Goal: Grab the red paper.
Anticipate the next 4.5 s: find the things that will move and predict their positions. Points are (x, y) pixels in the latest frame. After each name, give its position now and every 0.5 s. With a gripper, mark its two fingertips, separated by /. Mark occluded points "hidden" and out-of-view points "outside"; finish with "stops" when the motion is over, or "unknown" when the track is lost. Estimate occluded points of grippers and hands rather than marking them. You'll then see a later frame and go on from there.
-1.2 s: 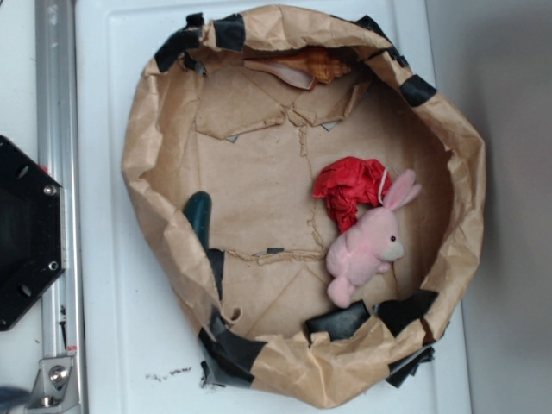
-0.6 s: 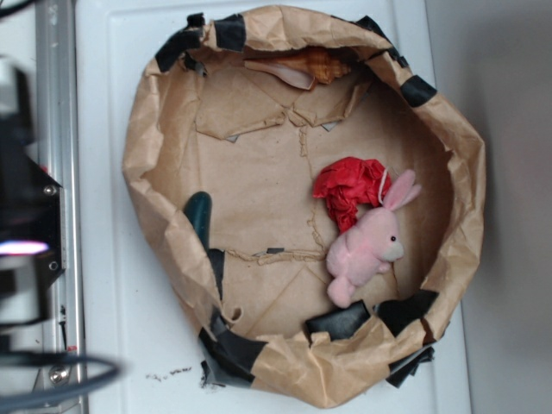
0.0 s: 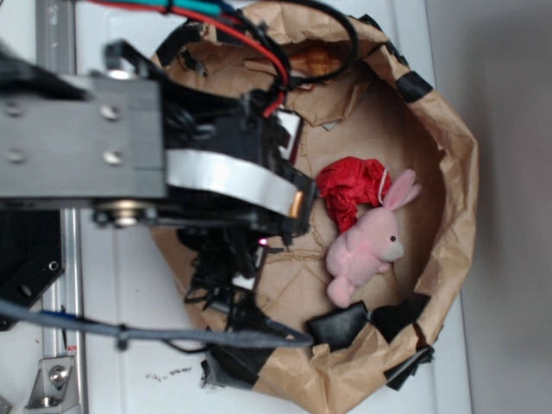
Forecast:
crumpled red paper: (351, 188) (368, 189) (377, 186) (379, 185) (379, 185) (380, 187) (388, 195) (393, 197) (363, 188) (296, 169)
pink plush bunny: (369, 243) (373, 244) (372, 241) (371, 239) (371, 239) (374, 242) (383, 252) (380, 258) (373, 261) (364, 261)
robot's right gripper: (284, 159)/(257, 250) (334, 199)/(304, 271) (357, 146)/(330, 229) (361, 116)/(348, 198) (290, 142)/(328, 206) (308, 140)/(363, 188) (371, 181)/(417, 238) (390, 187)/(419, 239) (340, 179)/(348, 226) (247, 170)/(246, 212)

